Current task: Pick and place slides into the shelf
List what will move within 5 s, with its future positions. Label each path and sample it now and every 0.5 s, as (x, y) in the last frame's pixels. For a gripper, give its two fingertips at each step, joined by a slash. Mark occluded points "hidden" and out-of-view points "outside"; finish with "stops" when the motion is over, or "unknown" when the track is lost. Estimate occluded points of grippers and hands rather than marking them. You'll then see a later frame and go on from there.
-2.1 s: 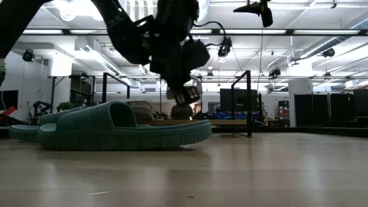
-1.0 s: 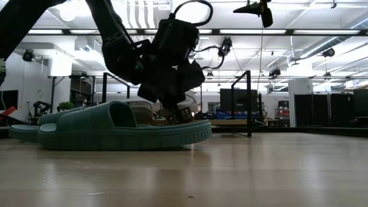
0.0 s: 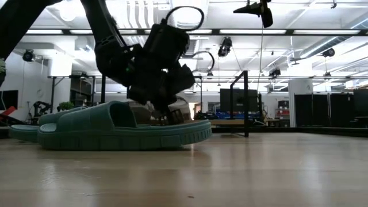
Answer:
beige slide sandal: (171, 111) (171, 108) (172, 109) (180, 105) (180, 106) (179, 108) (178, 108) (173, 108) (171, 112) stops
robot's left gripper: (164, 94)/(164, 94) (163, 89)/(165, 93) (160, 84)/(168, 98) (164, 77)/(174, 91) (165, 79)/(174, 93) (168, 75)/(178, 88) (165, 79)/(174, 91) (160, 83)/(166, 95) (159, 79)/(164, 90) (172, 76)/(177, 85) (196, 55)/(196, 55)
robot's right gripper: outside/(233, 12) outside/(233, 11) outside/(232, 9) outside/(233, 7) outside/(243, 7) outside/(257, 13) stops

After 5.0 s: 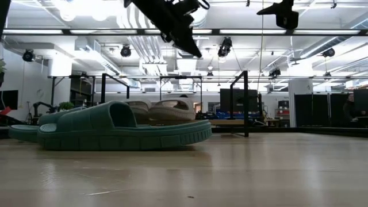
beige slide sandal: (172, 111) (172, 111) (172, 111) (172, 111) (172, 111) (171, 111) (167, 111) (156, 111) (150, 110) stops
beige slide sandal: (133, 111) (133, 111) (133, 111) (133, 111) (133, 111) (132, 111) (129, 111) (121, 111) (115, 110) stops
wooden shelf with black metal frame: (175, 113) (175, 113) (175, 113) (175, 113) (175, 113) (174, 113) (171, 113) (164, 113) (160, 113) stops
robot's left gripper: (196, 55)/(196, 55) (194, 61)/(194, 61) (199, 82)/(199, 82) (194, 93)/(194, 93) (200, 90)/(200, 90) (195, 103)/(195, 103) (187, 106)/(187, 106) (175, 105)/(175, 105) (166, 104)/(166, 104) (165, 96)/(165, 96) (183, 34)/(183, 34)

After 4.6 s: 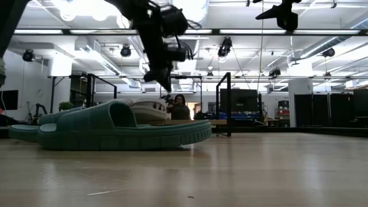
robot's left gripper: (166, 90)/(166, 90) (185, 13)/(185, 13) outside outside outside outside outside outside outside outside outside
robot's right gripper: (254, 5)/(256, 19) outside/(252, 14) outside/(250, 2) outside outside outside outside outside (167, 18)/(178, 36) (139, 57)/(153, 76) (111, 60)/(120, 84)

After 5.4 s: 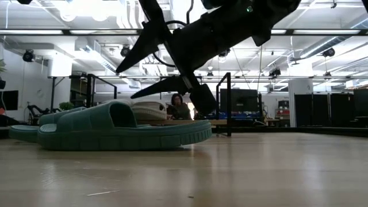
green slide sandal: (122, 130) (122, 130) (122, 130) (122, 130) (121, 129) (152, 61) (175, 37) (181, 26) (183, 16) (188, 7) (194, 1)
robot's left gripper: outside outside outside outside outside outside outside (96, 7)/(95, 0) (112, 4)/outside outside outside
robot's right gripper: (121, 74)/(133, 95) (126, 81)/(137, 100) (102, 89)/(114, 109) (109, 97)/(119, 112) (114, 100)/(114, 100) (140, 37)/(140, 37) (176, 20)/(176, 20) (179, 11)/(179, 11) outside outside outside

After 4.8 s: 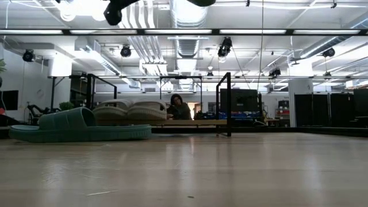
green slide sandal: (193, 1) (195, 1) (197, 1) hidden (196, 0) (192, 1) (188, 1) (184, 1) (176, 3) (166, 6) (168, 6)
robot's left gripper: outside outside outside outside outside outside outside outside outside (149, 3)/outside (153, 10)/(153, 5)

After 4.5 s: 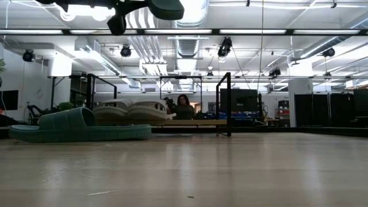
green slide sandal: (166, 6) (168, 6) (170, 7) (171, 6) (170, 4) (170, 3) (170, 2) (169, 3) (170, 4) (167, 16) (173, 41)
robot's left gripper: (149, 3)/outside (153, 10)/(153, 5) (155, 11)/(155, 6) (155, 9)/(155, 5) (154, 6)/(154, 2) (155, 6)/(155, 2) (155, 5)/(155, 1) (155, 11)/outside outside outside outside
robot's right gripper: outside outside outside outside outside outside outside outside outside (175, 6)/(175, 6) (178, 38)/(178, 38)

